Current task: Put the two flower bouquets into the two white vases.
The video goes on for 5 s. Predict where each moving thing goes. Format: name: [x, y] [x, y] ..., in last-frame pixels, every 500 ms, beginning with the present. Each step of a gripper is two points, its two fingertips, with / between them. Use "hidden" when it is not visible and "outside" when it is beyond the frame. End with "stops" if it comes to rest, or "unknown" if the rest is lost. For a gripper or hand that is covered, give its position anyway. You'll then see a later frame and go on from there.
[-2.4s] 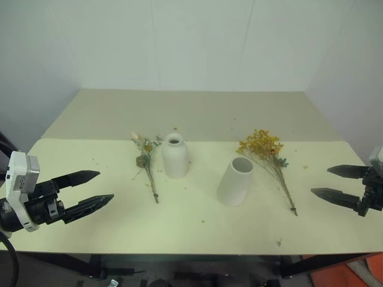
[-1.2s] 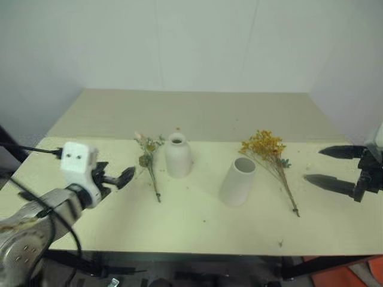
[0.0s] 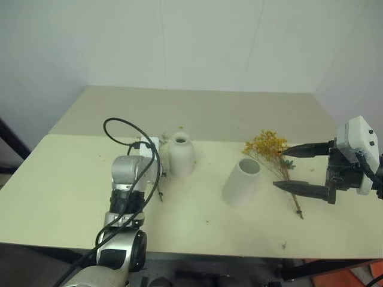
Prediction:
mixed dried flower bouquet: [153, 160] [132, 128] [121, 68] [133, 50] [160, 55] [173, 74] [180, 93] [191, 123] [191, 122] [185, 122] [184, 121]
left gripper: [142, 166]/[160, 167] [130, 140]/[136, 141] [131, 92]/[135, 91] [148, 67]/[152, 66] [172, 76]/[176, 76] [180, 96]/[184, 97] [184, 114]/[187, 115] [177, 116]/[187, 130] [147, 115]/[158, 136] [173, 150]/[180, 176] [187, 165]/[192, 194]
right gripper: [281, 152]/[272, 183] [285, 152]/[275, 182] [284, 152]/[271, 182] [289, 159]/[272, 189] [292, 165]/[275, 195] [291, 165]/[274, 195] [290, 164]/[273, 193] [291, 163]/[274, 193] [294, 161]/[276, 189] [297, 160]/[277, 176] [291, 160]/[273, 171]

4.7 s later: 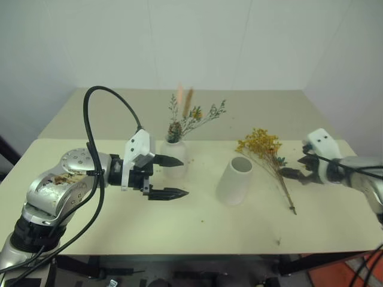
yellow flower bouquet: [267, 160] [272, 157] [268, 158] [274, 137] [294, 85] [320, 58] [301, 67] [269, 96] [256, 115] [242, 134] [239, 138]
left gripper: [184, 164]/[189, 193] [189, 166]/[194, 195] [190, 165]/[195, 194] [190, 163]/[195, 192] [190, 158]/[195, 186] [190, 158]/[196, 186] [186, 160]/[194, 187] [183, 162]/[190, 188] [183, 161]/[190, 188] [183, 161]/[190, 188] [167, 160]/[174, 188]
right gripper: [297, 160]/[278, 171] [286, 160]/[269, 172] [284, 163]/[272, 172] [286, 150]/[282, 153] [296, 112]/[293, 114] [294, 92]/[290, 94] [277, 104]/[273, 106] [256, 127]/[252, 129] [261, 141]/[250, 148] [266, 154]/[247, 168] [290, 160]/[270, 176]

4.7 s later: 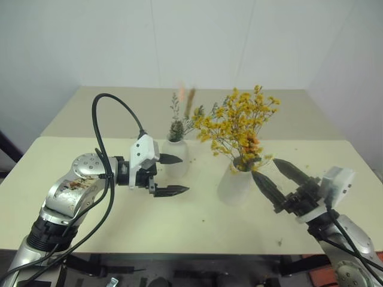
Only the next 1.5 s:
left gripper: [183, 161]/[190, 188] [156, 160]/[164, 187] [128, 159]/[139, 186] [111, 158]/[123, 185]
right gripper: [273, 158]/[251, 171] [301, 160]/[282, 179] [330, 162]/[313, 187] [345, 161]/[331, 190]

